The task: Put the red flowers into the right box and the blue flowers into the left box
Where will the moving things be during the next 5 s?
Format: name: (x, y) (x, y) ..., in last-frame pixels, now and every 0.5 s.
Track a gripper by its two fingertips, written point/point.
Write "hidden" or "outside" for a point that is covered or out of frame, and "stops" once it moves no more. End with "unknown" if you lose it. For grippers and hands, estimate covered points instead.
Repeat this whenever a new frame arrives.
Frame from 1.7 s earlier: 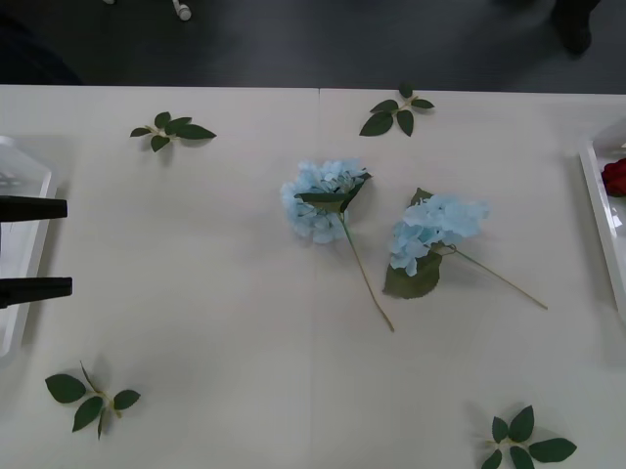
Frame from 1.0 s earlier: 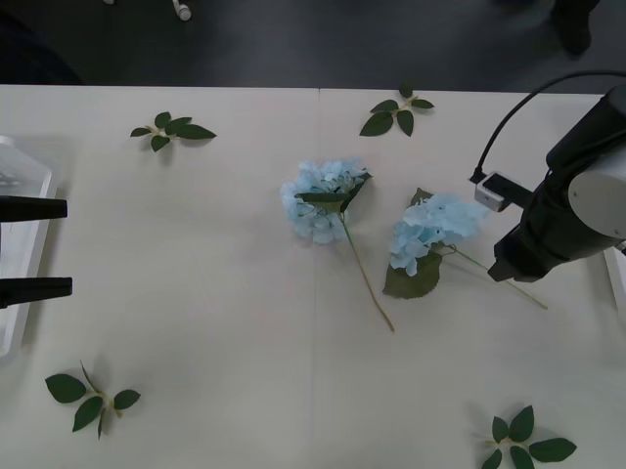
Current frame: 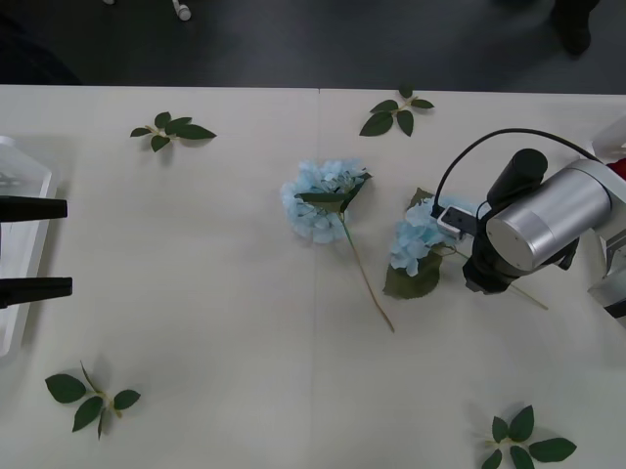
blue hydrangea flower: (442, 240) (443, 241) (443, 241) (443, 241) (443, 241) (443, 241) (442, 244) (441, 247) (446, 226) (459, 172) (460, 87)
robot's right gripper: (471, 283)/(497, 248) (479, 280)/(505, 245) (495, 280)/(524, 246) (499, 289)/(529, 254) (495, 292)/(524, 257) (478, 287)/(505, 252) (473, 293)/(493, 265) (483, 279)/(483, 279) (490, 282)/(490, 282) (514, 235)/(514, 234) (493, 143)/(493, 143)

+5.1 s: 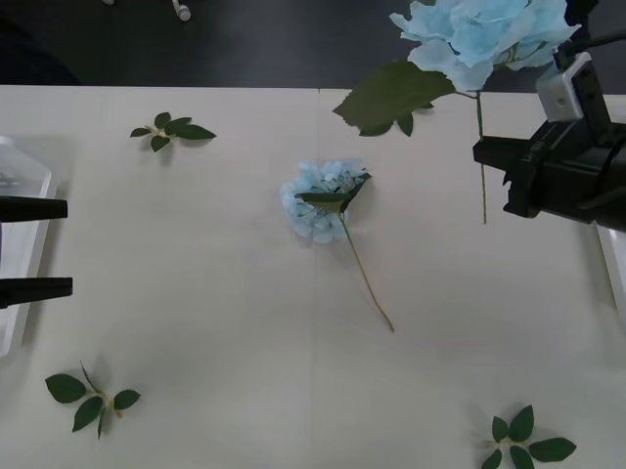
blue hydrangea flower: (460, 68) (333, 106) (218, 104) (164, 97) (149, 97) (151, 100) (160, 147) (166, 149) (161, 154) (161, 144) (161, 131)
robot's left gripper: (69, 281)/(65, 213) (71, 269)/(71, 207) (60, 274)/(68, 210) (50, 257)/(71, 206) (114, 241)/(131, 207) (176, 247)/(190, 216) (206, 244)/(222, 212) (225, 261)/(244, 227) (249, 258)/(256, 245) (257, 250)/(257, 250) (256, 249)/(256, 249)
robot's right gripper: (478, 146)/(478, 146) (367, 175)/(367, 175) (264, 164)/(264, 164) (220, 169)/(220, 168) (214, 172)/(214, 172) (213, 183)/(213, 183) (220, 222)/(220, 222) (222, 226)/(222, 225) (222, 226)/(222, 225) (228, 219)/(228, 219) (214, 236)/(241, 203)

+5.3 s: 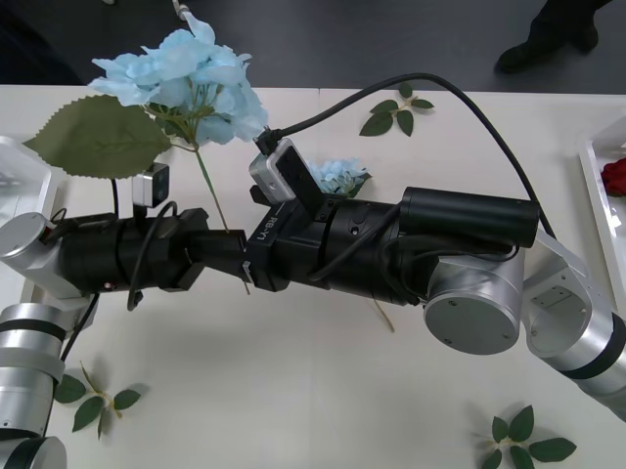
blue hydrangea flower: (161, 123) hidden hidden hidden hidden hidden (22, 191) (25, 199) (29, 209) stops
robot's left gripper: (243, 241)/(243, 241) (146, 226)/(146, 226) outside outside outside outside outside outside outside outside outside
robot's right gripper: (204, 248)/(248, 193) (192, 246)/(238, 194) (312, 219)/(353, 193) (347, 241)/(396, 229) (381, 273)/(427, 253) (388, 273)/(429, 251) (365, 266)/(406, 243) (343, 266)/(386, 247) (344, 265)/(387, 247) (326, 268)/(370, 251) (348, 251)/(355, 249)

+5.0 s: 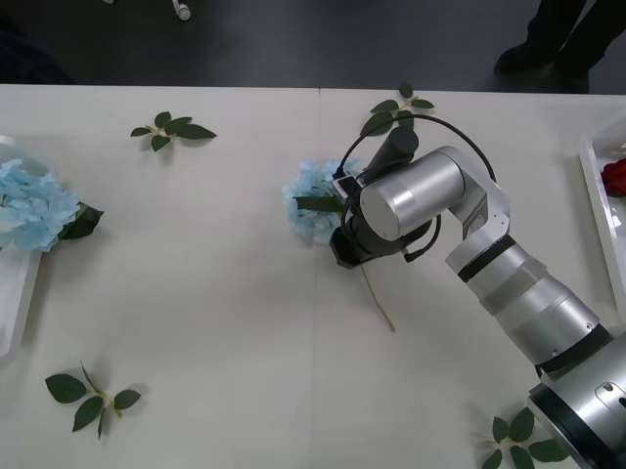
blue hydrangea flower: (330, 214) (342, 176) (354, 138) (366, 100) (288, 156) (213, 149) (138, 142) (123, 140) (123, 142) (110, 120) (95, 91)
robot's left gripper: outside outside (56, 269)/(61, 215) (61, 259)/(67, 204) (82, 257)/(94, 198) (115, 268)/(127, 214) (156, 281)/(172, 242) (203, 288)/(218, 250) (233, 267)/(237, 255) (241, 265)/(241, 264) (237, 257)/(237, 257)
robot's right gripper: (348, 251)/(355, 249) (359, 261)/(359, 261) (402, 216)/(402, 216) (386, 175)/(386, 175) (303, 220)/(303, 220) (228, 198)/(228, 198) (177, 206)/(177, 206) (176, 204)/(177, 204) (176, 204)/(177, 204) (175, 207)/(181, 201) (147, 234)/(205, 178)

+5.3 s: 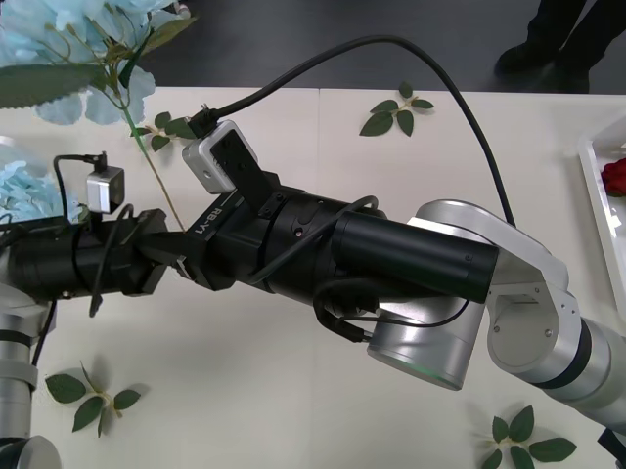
blue hydrangea flower: (86, 73) (12, 83) hidden hidden hidden hidden hidden hidden hidden hidden hidden
robot's left gripper: (202, 241)/(202, 241) (108, 245)/(108, 245) (11, 263)/(11, 263) outside outside outside outside outside outside outside (12, 256)/outside
robot's right gripper: (146, 235)/(206, 177) (178, 235)/(236, 185) (272, 215)/(320, 160) (361, 230)/(383, 164) (425, 258)/(431, 188) (456, 260)/(461, 189) (460, 277)/(465, 206) stops

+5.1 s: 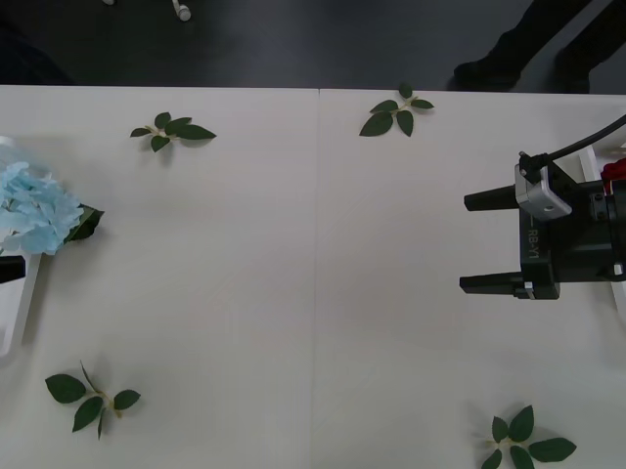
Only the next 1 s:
robot's left gripper: (19, 264)/outside (41, 293)/(31, 218) (95, 267)/(85, 193)

